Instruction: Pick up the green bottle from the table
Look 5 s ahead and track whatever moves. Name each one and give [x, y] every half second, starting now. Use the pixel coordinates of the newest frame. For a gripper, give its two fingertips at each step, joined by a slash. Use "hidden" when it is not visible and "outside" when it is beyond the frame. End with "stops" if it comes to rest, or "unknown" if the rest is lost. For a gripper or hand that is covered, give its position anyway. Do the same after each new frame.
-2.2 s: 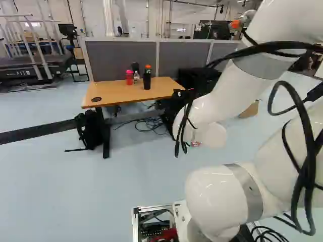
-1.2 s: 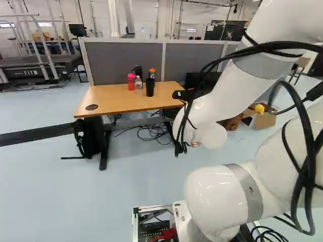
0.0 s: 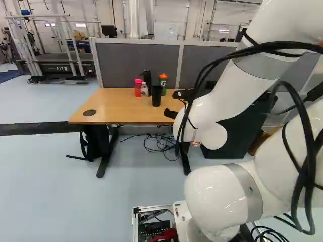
green bottle with orange cap: [163, 85] [165, 87] [167, 90] stops
robot's right gripper: [168, 112]/[190, 111] [168, 112]/[190, 111] [168, 112]/[190, 111] [169, 108]/[190, 108] [171, 104]/[191, 104] [172, 101]/[191, 100] [173, 99]/[191, 97] [171, 97]/[187, 94] [168, 96]/[183, 91] [166, 93]/[181, 89] [162, 91]/[176, 87]

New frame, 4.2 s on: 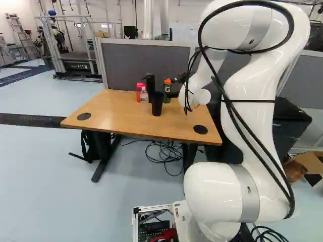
green bottle with orange cap: [168, 91] [168, 91] [168, 91] [168, 91] [170, 89] [172, 88] [174, 86] [178, 86] [181, 85] [185, 86] [187, 89]
robot's right gripper: [167, 95]/[182, 90] [165, 93]/[179, 88] [162, 90]/[175, 87] [160, 88]/[174, 87] [162, 87]/[168, 86] [163, 85]/[170, 85] [168, 82]/[175, 82] [173, 78]/[180, 79] [178, 79]/[186, 80] [181, 81]/[190, 82] [184, 83]/[192, 85]

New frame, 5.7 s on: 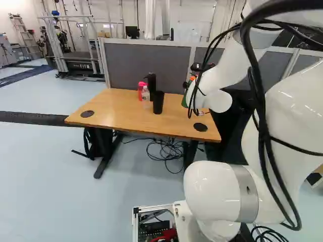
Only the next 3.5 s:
green bottle with orange cap: [189, 92] [189, 92] [189, 92] [186, 98] [183, 105] [181, 111] [179, 116] [179, 117]
robot's right gripper: [186, 86]/[195, 87] [186, 86]/[195, 87] [186, 86]/[195, 88] [183, 89]/[193, 90] [178, 97]/[188, 98] [174, 106]/[184, 106] [173, 110]/[183, 110] [173, 111]/[183, 110]

